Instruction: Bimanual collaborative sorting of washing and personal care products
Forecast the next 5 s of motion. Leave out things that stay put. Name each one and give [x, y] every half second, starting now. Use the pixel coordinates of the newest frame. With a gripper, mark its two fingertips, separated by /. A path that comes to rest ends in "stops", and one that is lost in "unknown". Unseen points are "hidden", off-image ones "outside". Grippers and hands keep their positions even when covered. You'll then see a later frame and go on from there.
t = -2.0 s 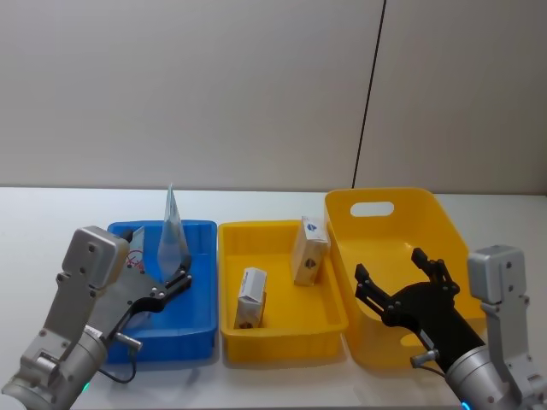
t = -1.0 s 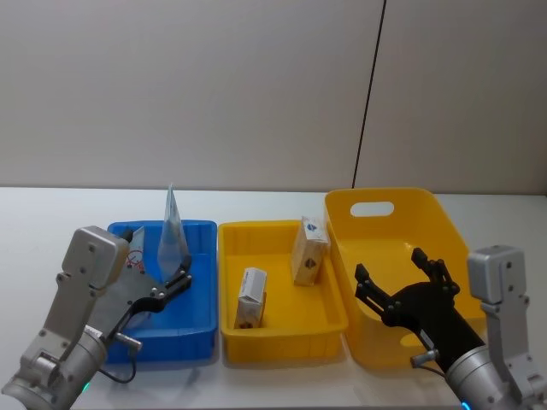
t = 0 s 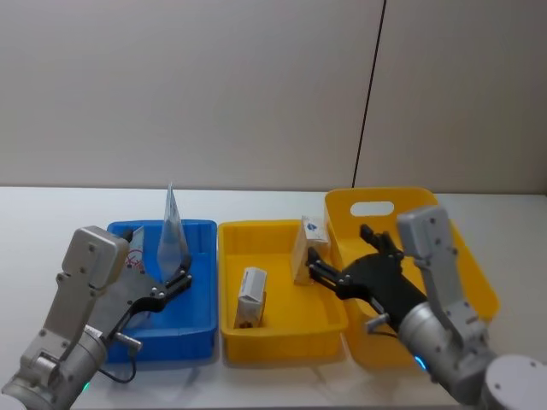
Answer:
white tissue pack: [251, 299] [251, 299] [251, 299] [251, 299] [251, 299] [251, 299] [251, 299] [251, 299] [249, 299] [246, 299] [247, 281]
robot's right gripper: [309, 251]/[360, 228] [264, 260]/[313, 237] [238, 282]/[286, 260] [233, 297]/[282, 279] [222, 303]/[271, 289] [219, 307]/[267, 294] [225, 299]/[274, 286] [222, 294]/[270, 283] [228, 291]/[259, 284] [235, 289]/[252, 285] [235, 282]/[252, 278]

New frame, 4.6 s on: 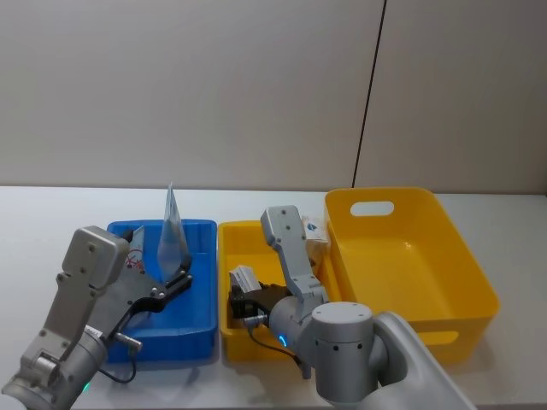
white tissue pack: [245, 299] [247, 277] [258, 239] [309, 205] [362, 212] [384, 242] [406, 272] [411, 288] stops
robot's left gripper: [132, 232]/[187, 260] [132, 233]/[187, 260] [132, 233]/[187, 260] [132, 233]/[187, 260] [132, 233]/[187, 260] [132, 233]/[187, 260] [132, 232]/[187, 260] [126, 230]/[182, 258] [97, 225]/[154, 249] [95, 224]/[148, 246] [93, 231]/[144, 252]
robot's right gripper: [235, 289]/[252, 285] [235, 275]/[252, 271] [247, 223]/[265, 217] [299, 190]/[316, 182] [350, 197]/[367, 189] [377, 187]/[394, 180] [379, 185]/[406, 174] [371, 189]/[420, 170] stops

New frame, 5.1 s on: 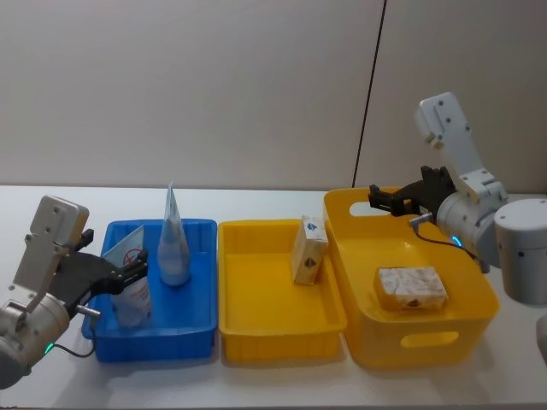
blue and white tube with red logo: [129, 280] [129, 280] [131, 280] [135, 281] [139, 282] [140, 282] [140, 282] [140, 282] [146, 268] [154, 238] [177, 209]
robot's left gripper: [94, 234]/[144, 254] [103, 245]/[151, 265] [117, 254]/[164, 275] [126, 258]/[165, 276] [137, 263]/[156, 272] [139, 265]/[154, 272] [140, 266]/[152, 272] [140, 266]/[152, 272] [147, 248]/[159, 254] [155, 210]/[167, 218] [180, 177]/[192, 186]
robot's right gripper: [372, 189]/[421, 169] [372, 189]/[421, 169] [372, 189]/[421, 169] [372, 189]/[421, 169] [372, 189]/[421, 169] [372, 189]/[421, 169] [372, 189]/[421, 169] [372, 189]/[421, 169] [372, 189]/[421, 169] [372, 189]/[421, 169] [357, 190]/[404, 167]

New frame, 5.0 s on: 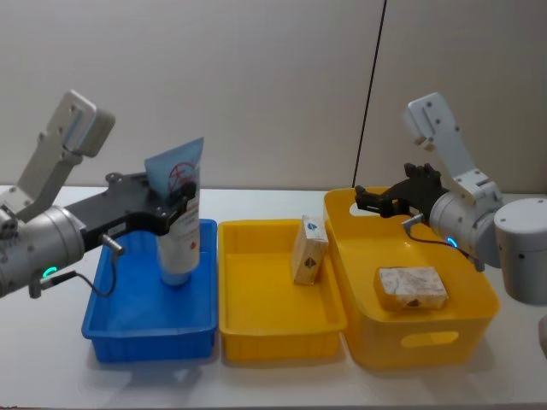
blue and white tube with red logo: [177, 209] [197, 175] [210, 168] [221, 167] [232, 166] [225, 173] [221, 176] [222, 176] [229, 176] [236, 175] [240, 175]
robot's left gripper: [180, 177]/[192, 186] [201, 144]/[213, 154] [212, 122]/[225, 131] [230, 126]/[242, 135] [234, 137]/[247, 147] [227, 145]/[239, 155] [223, 147]/[236, 156] [224, 148]/[236, 157] [234, 147]/[247, 156] [246, 146]/[259, 155] [251, 145]/[264, 155]
robot's right gripper: [357, 190]/[404, 167] [326, 202]/[368, 172] [297, 224]/[331, 185] [269, 248]/[294, 201] [243, 262]/[263, 210] [241, 260]/[261, 205] [242, 252]/[263, 198] [245, 237]/[268, 186] [231, 231]/[255, 182] [216, 229]/[240, 182] [208, 222]/[226, 187]

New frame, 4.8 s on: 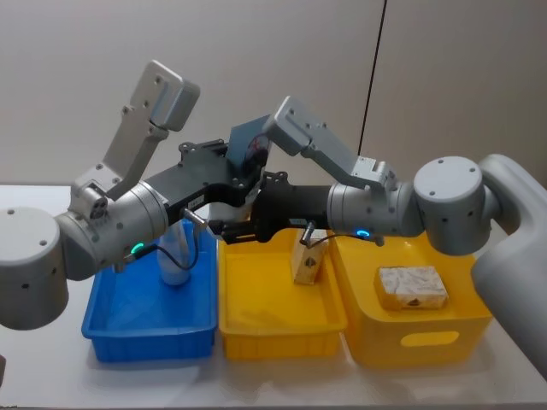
blue and white tube with red logo: [240, 174] [239, 176] [246, 175] [255, 173] [264, 172] [311, 160] [359, 151] [376, 164] [394, 178] [401, 204] [391, 249]
robot's left gripper: [250, 146]/[263, 155] [252, 145]/[265, 155] [254, 146]/[267, 155] [249, 140]/[277, 160] [238, 133]/[286, 168] stops
robot's right gripper: [209, 226]/[232, 183] [207, 218]/[223, 189] [205, 218]/[221, 189] [205, 218]/[221, 189] [224, 211]/[240, 183] [288, 195]/[306, 169] [331, 189]/[350, 167] [343, 210]/[362, 192] [372, 229]/[390, 213] [388, 231]/[406, 214] [391, 234]/[414, 213]

